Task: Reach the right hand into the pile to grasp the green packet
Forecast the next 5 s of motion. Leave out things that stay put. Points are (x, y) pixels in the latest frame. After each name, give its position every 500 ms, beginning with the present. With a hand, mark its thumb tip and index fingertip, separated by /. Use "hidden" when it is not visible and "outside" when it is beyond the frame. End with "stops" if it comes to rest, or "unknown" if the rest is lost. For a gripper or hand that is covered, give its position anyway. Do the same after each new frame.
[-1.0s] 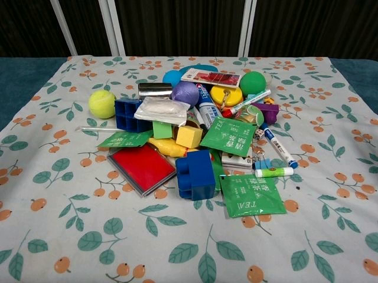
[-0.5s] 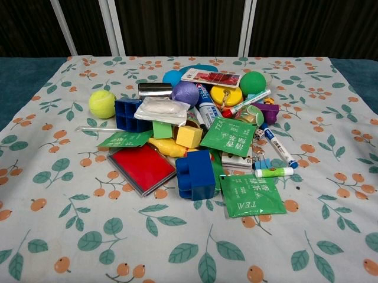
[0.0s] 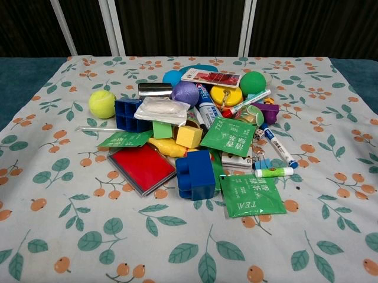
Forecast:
green tea packet: (229, 136) (229, 136) (229, 136) (229, 136) (229, 136) (229, 136) (229, 136) (227, 134) (223, 133) (222, 132) (220, 129)
five-fingered robot hand: outside outside outside (330, 139)/(309, 95) (294, 146)/(279, 116) (278, 151)/(264, 125) (258, 150)/(248, 126) (246, 148)/(238, 130) (240, 148)/(233, 135) (238, 144)/(238, 138) (236, 139)/(238, 133)

